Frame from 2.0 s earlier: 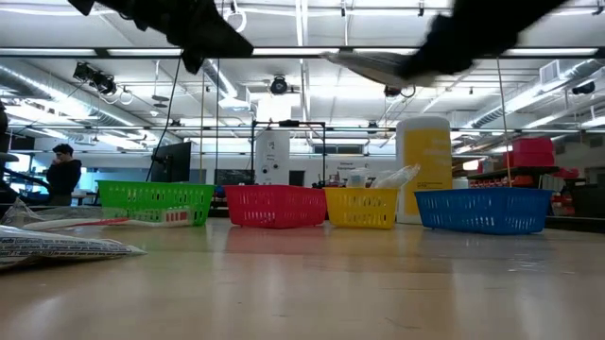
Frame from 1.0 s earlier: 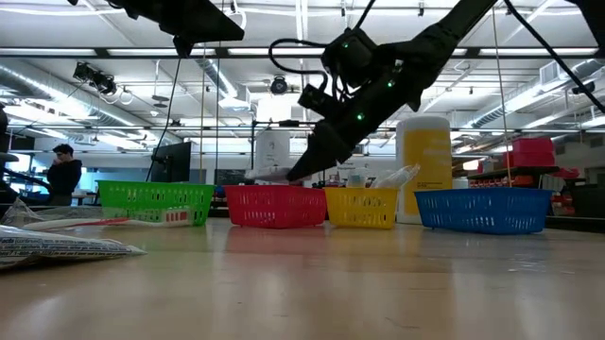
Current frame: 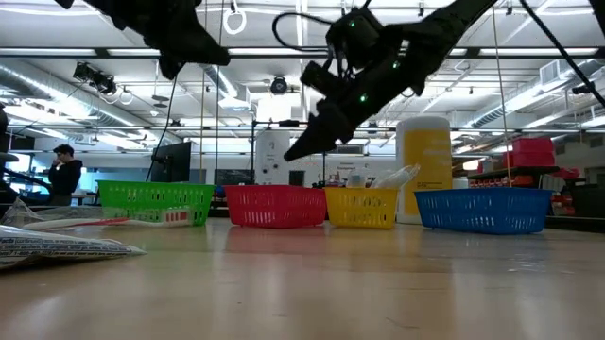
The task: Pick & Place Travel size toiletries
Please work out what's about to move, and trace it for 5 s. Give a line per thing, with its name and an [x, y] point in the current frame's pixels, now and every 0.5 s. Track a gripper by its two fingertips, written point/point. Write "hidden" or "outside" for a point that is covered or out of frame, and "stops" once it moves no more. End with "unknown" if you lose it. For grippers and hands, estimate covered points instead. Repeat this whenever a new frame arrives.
robot's left gripper: [230, 61]/[230, 59] [220, 85]/[221, 77] [174, 115]/[174, 105] [156, 114]/[158, 103] [102, 120]/[102, 105] outside outside outside outside outside [206, 103]/[204, 89]
robot's right gripper: [287, 160]/[290, 157] [293, 139]/[293, 141] [321, 152]/[319, 156] [344, 140]/[334, 148] [350, 140]/[340, 149] [360, 150]/[350, 159] [361, 155]/[352, 161] [361, 155]/[352, 161] [358, 152]/[349, 158] [314, 103]/[299, 111] [265, 77]/[254, 76]

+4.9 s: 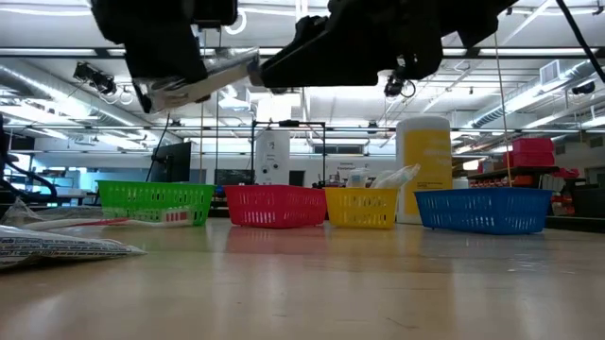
plastic-wrapped razor: [202, 83] [222, 94] [233, 81] [233, 79] [258, 114] [359, 129] [443, 117] [474, 165] hidden hidden hidden
robot's left gripper: [199, 96]/[197, 83] [222, 106]/[221, 92] [246, 92]/[244, 76] [246, 92]/[244, 76] [257, 95]/[254, 69] [270, 124]/[274, 108] [273, 125]/[276, 113] [273, 125]/[275, 113] [272, 126]/[274, 114] [253, 119]/[254, 110] [136, 137]/[139, 134]
robot's right gripper: [266, 80]/[255, 79] [264, 75]/[254, 74] [261, 75]/[256, 75] [260, 74]/[257, 73] [262, 80]/[260, 79] [363, 137]/[360, 136] [460, 105]/[462, 104] [480, 157]/[483, 156] [491, 196]/[500, 193] [446, 161]/[457, 157] [363, 106]/[373, 111]

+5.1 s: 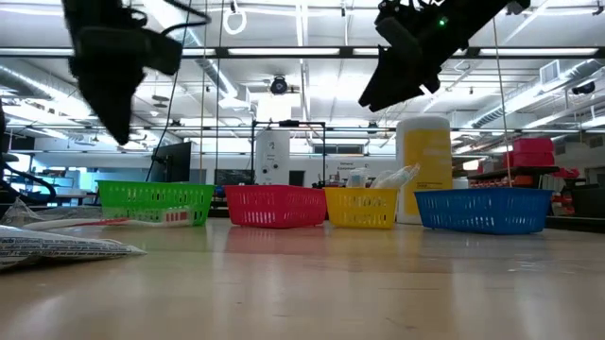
wrapped red and white toothbrush: [104, 219] [104, 219] [101, 219] [104, 219] [176, 160] [231, 105] [253, 73] [276, 41] [286, 30] [294, 40] [311, 61]
robot's left gripper: [124, 143]/[127, 142] [89, 192]/[95, 192] [87, 222]/[92, 221] [82, 231]/[85, 232] [126, 195]/[128, 192] [257, 78]/[261, 72] [281, 44]/[284, 38] [281, 43]/[284, 38] [287, 40]/[290, 35] stops
robot's right gripper: [361, 105]/[371, 109] [364, 110]/[372, 114] [364, 110]/[372, 114] [364, 110]/[372, 114] [352, 92]/[355, 99] [324, 76]/[329, 87] [291, 38]/[299, 57] [287, 10]/[292, 31] [286, 4]/[288, 18] [287, 10]/[287, 12] [287, 17]/[287, 19]

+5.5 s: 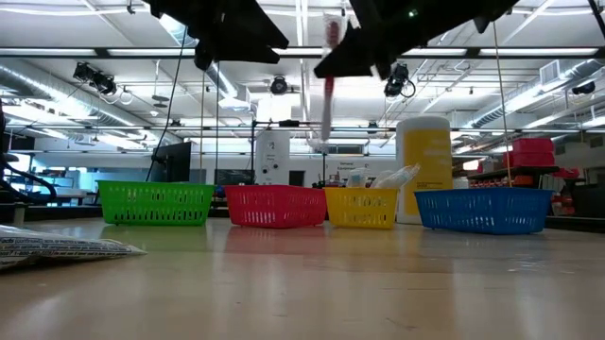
wrapped red and white toothbrush: [329, 83] [365, 133] [363, 148] [359, 166] [355, 183] [349, 187] stops
white toothpaste tube with black print: [53, 247] [53, 247] [53, 247] [53, 247] [53, 247] [53, 247] [53, 247] [53, 247] [53, 247] [52, 247] [36, 247]
robot's left gripper: [280, 58]/[288, 44] [276, 64]/[284, 51] [275, 65]/[283, 53] [275, 68]/[282, 56] [275, 67]/[282, 54] [275, 67]/[282, 54] [271, 42]/[273, 10] [224, 47]/outside [143, 105]/[156, 72] [14, 220]/[18, 200] outside
robot's right gripper: [313, 73]/[314, 73] [358, 133]/[358, 133] [350, 149]/[350, 148] [348, 173]/[347, 172] [357, 180]/[356, 174] [357, 159]/[355, 148] [341, 113]/[339, 119] [349, 120]/[346, 124] [373, 139]/[367, 142] [378, 145]/[373, 148] [377, 144]/[372, 147]

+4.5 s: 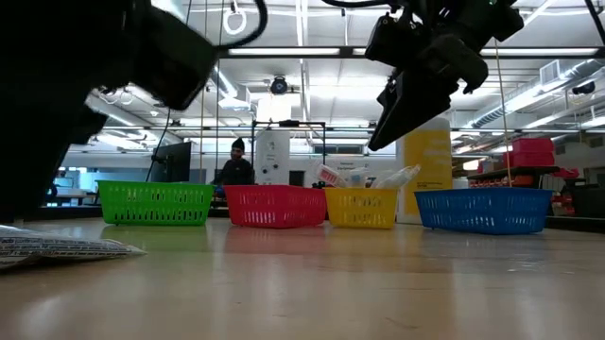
white toothpaste tube with black print: [53, 247] [37, 247] [46, 244] [49, 243] [49, 243] [49, 243] [47, 240] [48, 238] [52, 239] [55, 235] [197, 198]
robot's left gripper: [25, 211]/[30, 191] outside outside [58, 230]/[64, 221] [79, 232]/[82, 226] [56, 231]/[64, 226] [41, 237]/[63, 231] [85, 241]/[101, 240] [80, 261]/[85, 264] [97, 258]/[105, 260] [221, 203]/[232, 202]
robot's right gripper: [379, 145]/[373, 148] [377, 144]/[372, 147] [371, 139]/[365, 141] [369, 137]/[362, 139] stops

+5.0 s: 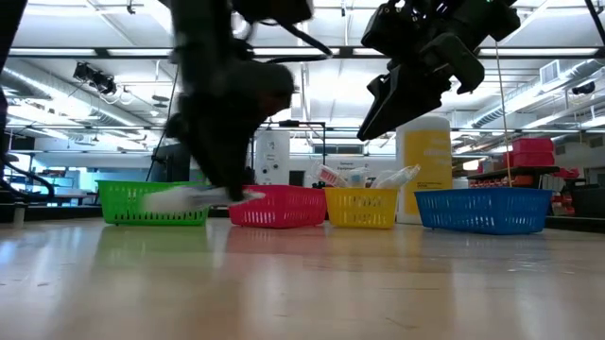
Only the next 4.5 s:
white toothpaste tube with black print: [197, 198] [264, 169] [275, 174] hidden hidden hidden hidden hidden hidden hidden
robot's left gripper: [221, 203]/[232, 202] [283, 155]/[294, 156] [291, 164]/[301, 165] [280, 181]/[292, 182] [259, 145]/[271, 147] [200, 45]/[207, 43] [182, 50]/[178, 41] [157, 68]/[152, 61] [154, 58]/[147, 53] [154, 61]/[147, 54]
robot's right gripper: [368, 136]/[361, 137] [367, 135]/[361, 137] [364, 133]/[358, 134] [364, 133]/[357, 134] [340, 107]/[337, 107] [413, 4]/[407, 10] [478, 13]/[468, 20] [521, 10]/[509, 17] [511, 38]/[499, 44] [501, 62]/[490, 68]

